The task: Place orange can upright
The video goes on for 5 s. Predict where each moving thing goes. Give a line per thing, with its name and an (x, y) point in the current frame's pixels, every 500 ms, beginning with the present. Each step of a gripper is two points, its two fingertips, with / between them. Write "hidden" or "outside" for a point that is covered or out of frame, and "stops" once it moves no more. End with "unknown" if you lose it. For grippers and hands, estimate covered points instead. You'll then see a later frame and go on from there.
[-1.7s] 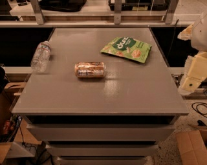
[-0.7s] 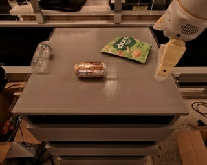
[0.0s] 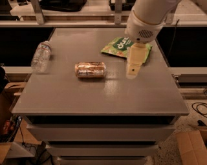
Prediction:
robot gripper: (131, 77)/(126, 32) (120, 78)/(118, 34) (114, 79)/(114, 36) (106, 80)/(106, 37) (96, 81)/(96, 40) (85, 82)/(85, 42) (78, 84)/(79, 44) (77, 86)/(79, 47) (78, 89)/(81, 49) (81, 85)/(83, 58) (82, 78)/(83, 61)

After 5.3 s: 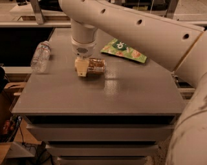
orange can: (90, 66) (88, 60) (81, 58) (75, 56) (71, 54) (69, 55) (69, 57) (68, 59) (68, 61) (68, 62) (69, 63)
robot gripper: (82, 75)/(83, 59) (77, 68)/(80, 51) (70, 63)/(74, 46) (63, 59)/(69, 43) (59, 54)/(66, 39) (57, 54)/(64, 39) (57, 55)/(63, 42) (57, 57)/(64, 44) (57, 60)/(64, 46) (57, 62)/(66, 47) (58, 67)/(70, 45)

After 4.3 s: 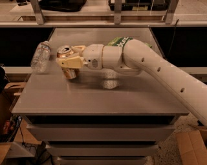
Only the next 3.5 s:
robot gripper: (57, 61)/(64, 47) (57, 65)/(69, 46) (58, 69)/(73, 44) (58, 71)/(76, 41) (60, 66)/(77, 35) (63, 61)/(79, 29) (65, 57)/(80, 24) (66, 55)/(80, 22)

